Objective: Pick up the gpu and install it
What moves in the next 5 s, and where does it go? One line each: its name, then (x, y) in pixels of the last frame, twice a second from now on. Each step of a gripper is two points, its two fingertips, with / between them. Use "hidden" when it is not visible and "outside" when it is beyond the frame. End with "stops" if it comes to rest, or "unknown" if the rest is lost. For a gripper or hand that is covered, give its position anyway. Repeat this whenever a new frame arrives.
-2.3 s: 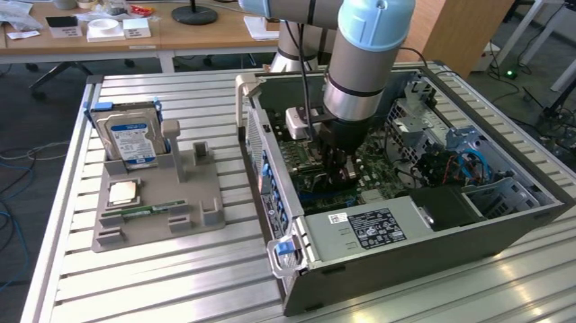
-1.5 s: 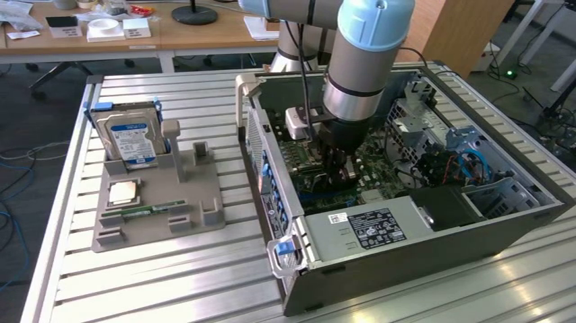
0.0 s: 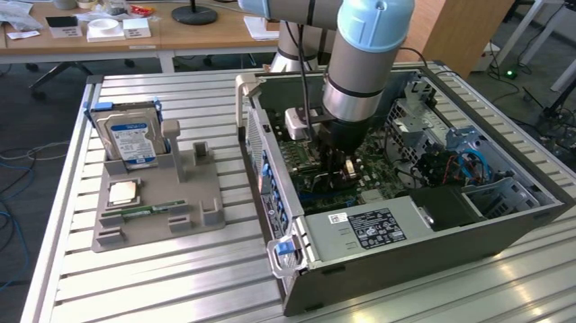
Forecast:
gripper: (323, 176)/(330, 191) (324, 173)/(331, 188) (326, 167)/(333, 182) (328, 161)/(335, 177) (330, 156)/(337, 171) (331, 151)/(339, 166) (332, 147)/(340, 163) stops

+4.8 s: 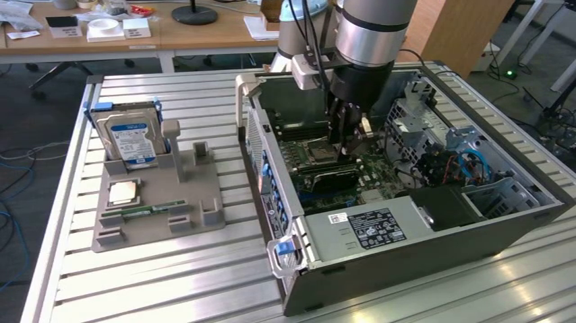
gripper: (333, 144)/(341, 160) (334, 146)/(340, 158) (336, 152)/(337, 153) (337, 152)/(337, 152) (338, 152)/(339, 152) (339, 152)/(339, 152) (338, 152)/(338, 152) (337, 153)/(337, 153) (335, 155)/(335, 155) stops

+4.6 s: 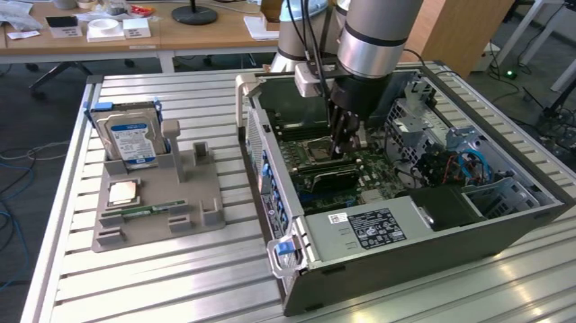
gripper: (334, 157)/(335, 158) (334, 158)/(335, 158) (334, 160)/(334, 160) (333, 163)/(333, 163) (331, 166)/(332, 166) (331, 167)/(331, 167) stops

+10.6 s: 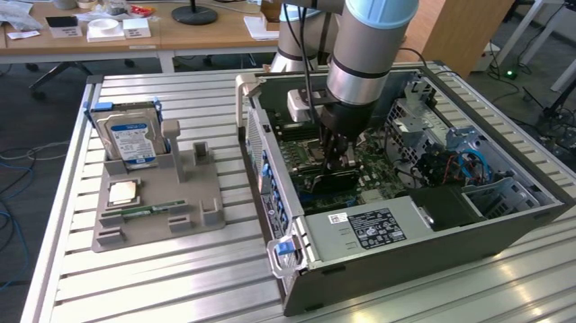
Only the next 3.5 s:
gripper: (327, 173)/(327, 173) (326, 173)/(327, 173) (326, 173)/(327, 173) (327, 173)/(327, 173) (328, 169)/(328, 169) (329, 166)/(329, 167) (331, 163)/(331, 164) (332, 159)/(332, 159)

